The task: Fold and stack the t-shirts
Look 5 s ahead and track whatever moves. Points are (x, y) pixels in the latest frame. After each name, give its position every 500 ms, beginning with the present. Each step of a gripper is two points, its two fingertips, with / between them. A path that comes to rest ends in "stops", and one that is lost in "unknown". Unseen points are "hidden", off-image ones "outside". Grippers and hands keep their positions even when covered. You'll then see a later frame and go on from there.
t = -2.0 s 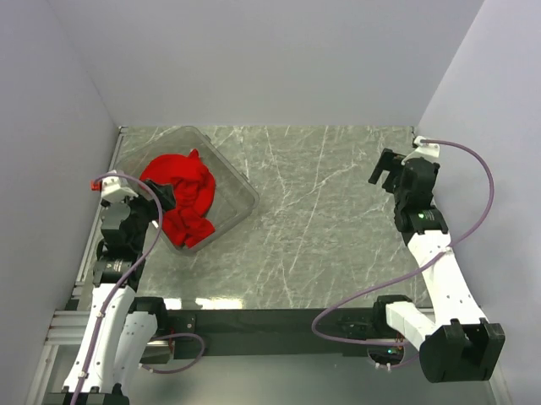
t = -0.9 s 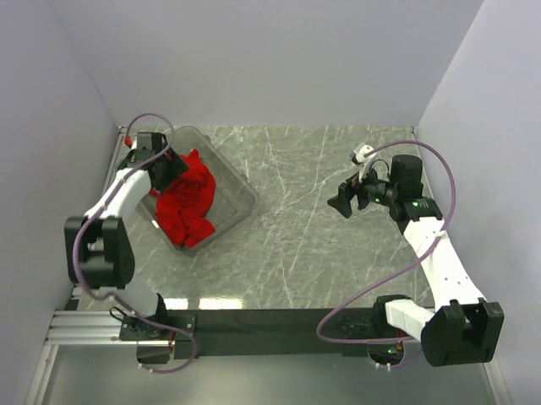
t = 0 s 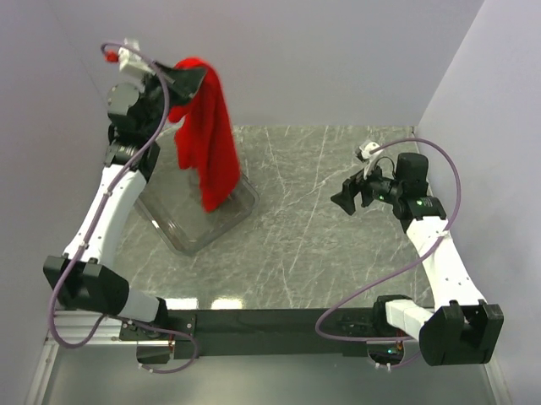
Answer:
red t-shirt: (208, 133) (298, 100) (297, 129) (273, 174) stops
clear plastic bin: (188, 190) (188, 190) (188, 190) (188, 190) (188, 190) (188, 190) (182, 186) (176, 181) (170, 175) (167, 164) (159, 168)
robot's left gripper: (204, 69)/(204, 69) outside (282, 75)/(290, 73) (253, 108)/(275, 117) (159, 177)/(189, 171) (149, 221)/(168, 200) (146, 234)/(161, 211) (161, 245)/(172, 231) (150, 224)/(153, 222) (133, 206)/(139, 205) (89, 187)/(120, 178)
robot's right gripper: (332, 197)/(349, 179) (346, 187)/(368, 172) (355, 184)/(379, 171) (331, 203)/(348, 184) (259, 191)/(272, 177) (246, 193)/(262, 184) (277, 189)/(289, 176) (289, 191)/(300, 180) (301, 192)/(311, 183) (308, 195)/(318, 186) (309, 198)/(317, 188)

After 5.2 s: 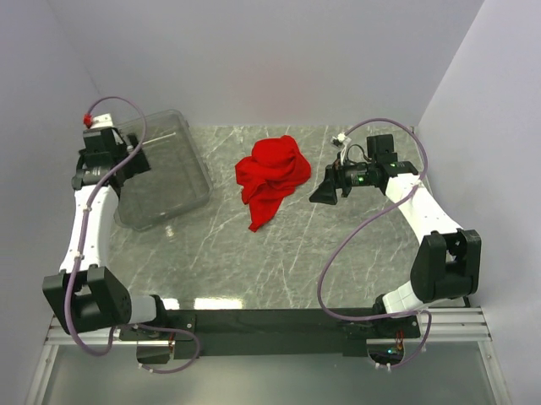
red t-shirt: (272, 175) (272, 175) (272, 175) (272, 175) (272, 175) (272, 175) (272, 175) (272, 175) (272, 175) (271, 175) (257, 174)
clear plastic bin: (156, 170) (153, 167) (148, 165) (143, 162) (138, 160) stops
robot's left gripper: (113, 173)/(143, 163) (198, 184)/(221, 173) (199, 189)/(207, 187) (192, 192)/(194, 192) (173, 194)/(183, 196) (170, 167)/(200, 169) (224, 172)/(245, 170) (236, 162)/(254, 168) (240, 166)/(252, 173) (244, 163)/(244, 163) (242, 140)/(242, 140)
robot's right gripper: (310, 198)/(319, 188) (311, 204)/(321, 193) (311, 204)/(322, 193) (311, 204)/(322, 192) (311, 204)/(321, 193) (316, 205)/(327, 190) (318, 203)/(329, 184) (318, 202)/(330, 184) (318, 201)/(331, 184) (319, 201)/(332, 184) (309, 186)/(325, 179)

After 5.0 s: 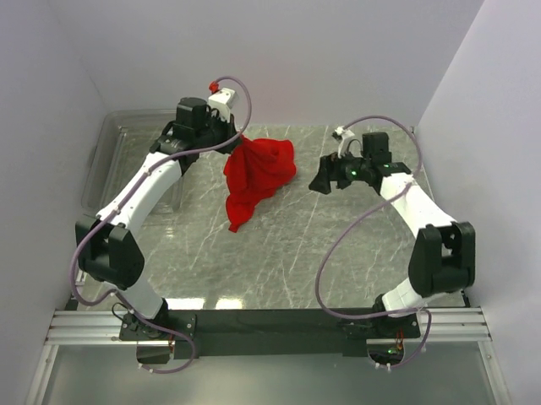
red t-shirt: (257, 174) (252, 170) (243, 165) (233, 159) (250, 166) (272, 189) (268, 224) (261, 230) (261, 230) (262, 231) (268, 235)
robot's left gripper: (242, 140)/(242, 140) (233, 137)/(233, 137) (220, 121)/(220, 121) (215, 118)/(215, 118) (211, 120)/(211, 120) (214, 167)/(214, 167) (214, 219)/(215, 219) (193, 220)/(213, 215) (188, 214)/(208, 206) (189, 206)/(209, 199) (197, 205)/(216, 200)
robot's right gripper: (309, 186)/(325, 179) (270, 187)/(284, 191) (250, 185)/(262, 194) (244, 172)/(250, 177) (283, 146)/(283, 146) (307, 215)/(307, 215) (322, 242)/(328, 225) (316, 200)/(329, 187) (311, 200)/(324, 191) (325, 192)/(325, 192) (362, 279)/(361, 272)

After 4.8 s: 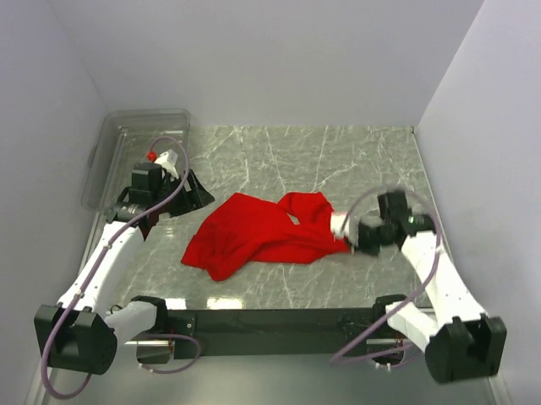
red t-shirt: (264, 233) (275, 238) (276, 238) (276, 238) (279, 226) (295, 189) (296, 186) (296, 187) (296, 188) (303, 194) (308, 196)
robot's left gripper: (194, 205)/(213, 198) (200, 209)/(218, 203) (217, 208)/(234, 204) (223, 212)/(235, 210) (226, 203)/(226, 203) (219, 180)/(222, 180) (214, 173)/(231, 172) (210, 215)/(226, 211) (209, 219)/(225, 215) (210, 225)/(226, 222) (207, 229)/(223, 227)
robot's right gripper: (350, 248)/(350, 248) (361, 267)/(361, 250) (326, 208)/(335, 198) (305, 220)/(314, 215) (325, 190)/(325, 190) (341, 140)/(350, 140) (351, 162)/(365, 154) (344, 172)/(347, 171) (362, 190)/(362, 190) (369, 230)/(369, 230) (385, 235)/(394, 226)

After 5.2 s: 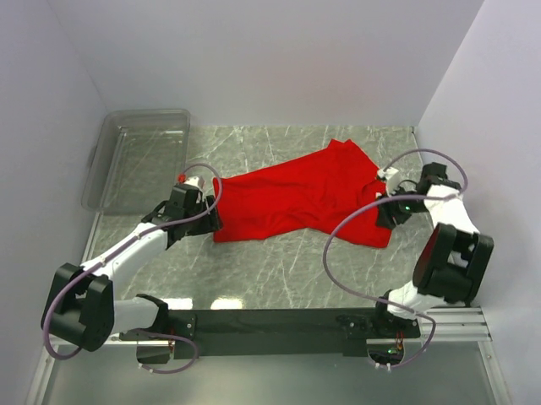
robot's left gripper: (204, 227)/(222, 224) (195, 220)/(217, 215) (201, 230)/(221, 225) (210, 225)/(227, 221) (213, 215)/(221, 214) (217, 216)/(217, 216) (215, 206)/(216, 206) (215, 221)/(215, 221) (209, 219)/(209, 219) (198, 209)/(198, 209) (206, 222)/(206, 222)
robot's right gripper: (375, 224)/(384, 216) (368, 233)/(376, 229) (372, 234)/(372, 234) (370, 234)/(370, 234) (371, 234)/(371, 234) (371, 234)/(371, 234) (371, 233)/(371, 233) (370, 232)/(370, 232) (373, 229)/(373, 229) (385, 217)/(385, 217) (383, 256)/(383, 256)

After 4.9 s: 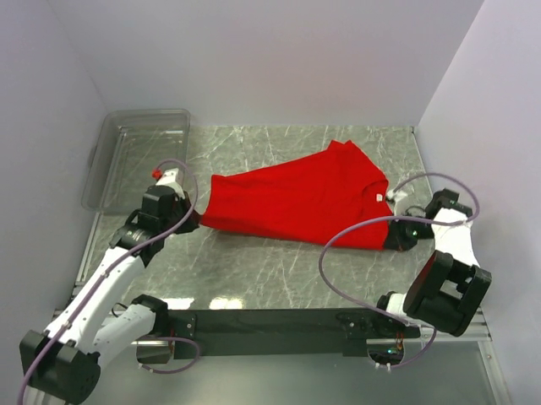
red t-shirt: (309, 202) (311, 215) (304, 196) (297, 178) (293, 162) (297, 182) (302, 216) (296, 206) (290, 196) (288, 191) (287, 192)
robot's left gripper: (200, 217)/(200, 217) (214, 259)/(214, 259) (218, 271)/(218, 271) (196, 191)/(196, 191) (128, 100)/(128, 100) (113, 90)/(113, 90) (200, 141)/(200, 141) (219, 143)/(219, 143) (195, 125)/(195, 125) (188, 125)/(188, 125) (187, 128)/(187, 128)
robot's right gripper: (383, 246)/(383, 246) (393, 266)/(393, 266) (392, 265)/(392, 265) (411, 185)/(411, 185) (440, 98)/(440, 98) (455, 76)/(455, 76) (395, 148)/(395, 148) (382, 143)/(382, 143) (366, 127)/(366, 127) (360, 119)/(360, 119) (346, 117)/(346, 117)

